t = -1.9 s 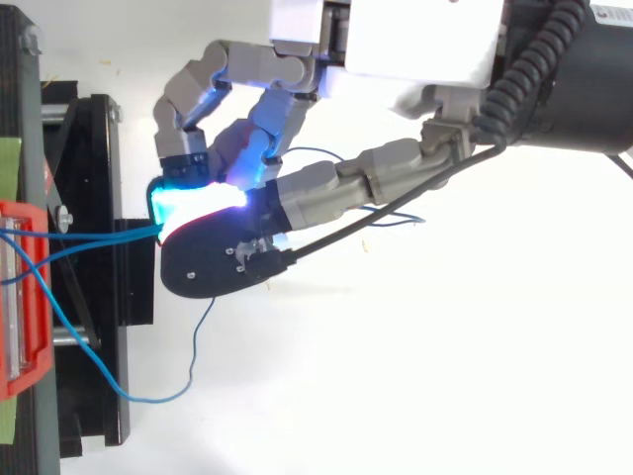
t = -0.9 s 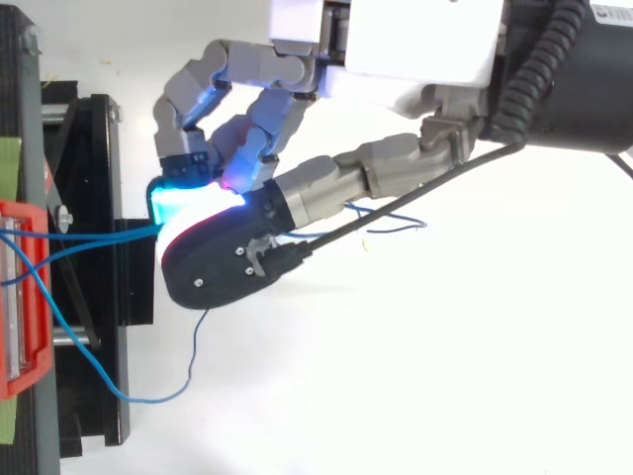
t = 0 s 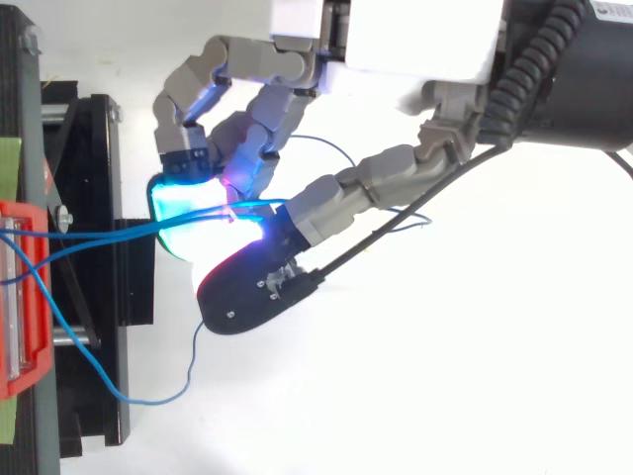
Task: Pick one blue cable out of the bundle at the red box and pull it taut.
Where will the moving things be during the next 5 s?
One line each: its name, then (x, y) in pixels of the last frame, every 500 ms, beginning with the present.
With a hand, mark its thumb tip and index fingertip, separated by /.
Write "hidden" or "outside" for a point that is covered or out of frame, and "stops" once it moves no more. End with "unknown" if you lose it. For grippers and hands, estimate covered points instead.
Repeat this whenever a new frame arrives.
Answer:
robot hand: (202, 308)/(186, 249) (162, 264)/(185, 247) (170, 269)/(185, 247) (194, 300)/(186, 247) (178, 277)/(184, 244) (162, 251)/(183, 242) (169, 258)/(184, 241) (183, 278)/(183, 241) (183, 288)/(182, 242) (180, 290)/(183, 244) (175, 275)/(186, 246)

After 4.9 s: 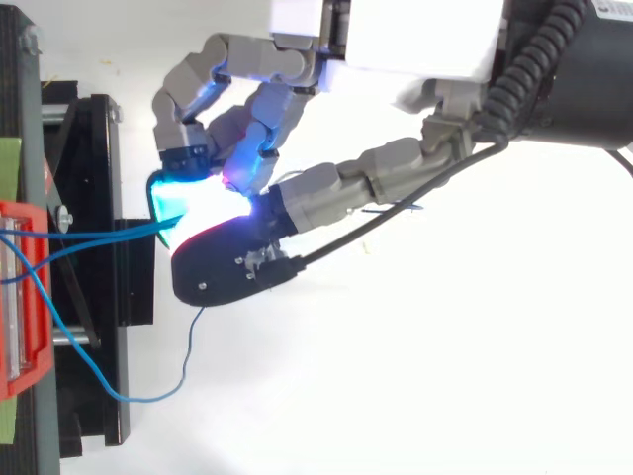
blue cable: (218, 209) (217, 211) (216, 213) (216, 215) (217, 215) (218, 212) (220, 216) stops
blue cable: (193, 222) (193, 222) (193, 223) (193, 226) (193, 233) (165, 278) (157, 300) (156, 315) stops
blue cable: (112, 392) (111, 392) (111, 392) (111, 393) (106, 394) (110, 362) (110, 345) (109, 333) stops
robot hand: (176, 276)/(186, 246) (173, 271)/(186, 246) (169, 265)/(186, 246) (172, 270)/(186, 246) (179, 286)/(181, 250) (210, 319)/(183, 253) (194, 298)/(184, 252) (164, 262)/(185, 250) (171, 276)/(187, 250) (179, 289)/(187, 250) (167, 273)/(186, 250)

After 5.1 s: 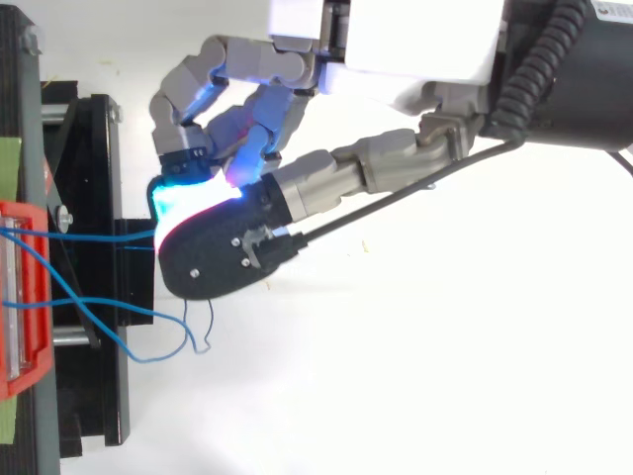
blue cable: (222, 221) (222, 224) (222, 227) (221, 235) (220, 243) (220, 249) (224, 247) (228, 245) (226, 243) (218, 254) (209, 269)
blue cable: (156, 314) (156, 314) (156, 316) (156, 316) (156, 316) (156, 317) (156, 317) (156, 317) (154, 320) (152, 325) (151, 330)
blue cable: (109, 332) (109, 334) (109, 330) (109, 331) (109, 332) (109, 333) (109, 334) (109, 334) (109, 328) (114, 313) (119, 295)
robot hand: (163, 268)/(186, 250) (158, 251)/(185, 249) (164, 260)/(188, 250) (170, 274)/(188, 251) (176, 288)/(189, 252) (181, 299)/(189, 252) (184, 299)/(191, 252) (186, 299)/(192, 251) (193, 296)/(201, 249) (217, 302)/(222, 259) (245, 310)/(245, 273)

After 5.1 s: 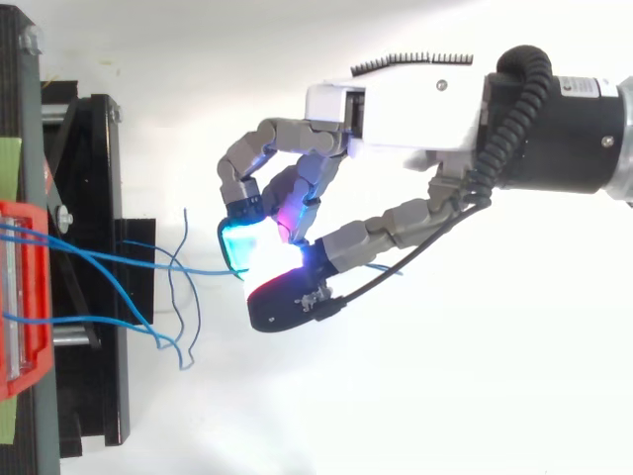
blue cable: (208, 272) (203, 280) (203, 281) (203, 279) (203, 276) (203, 274) (206, 270) (214, 258) (214, 277) (219, 300) (225, 324)
blue cable: (150, 332) (150, 332) (150, 332) (150, 332) (150, 332) (150, 332) (151, 331) (153, 330) (150, 335) (148, 343) (146, 350)
blue cable: (121, 292) (121, 292) (121, 292) (121, 290) (121, 289) (121, 289) (125, 285) (135, 275) (129, 285) (123, 311) (118, 337)
robot hand: (250, 312)/(250, 276) (242, 320)/(240, 282) (240, 322)/(237, 283) (241, 319)/(238, 281) (242, 315)/(239, 278) (242, 313)/(239, 276) (269, 305)/(267, 272) (336, 287)/(336, 263) (371, 281)/(365, 262) (360, 284)/(352, 264) (349, 286)/(338, 266)

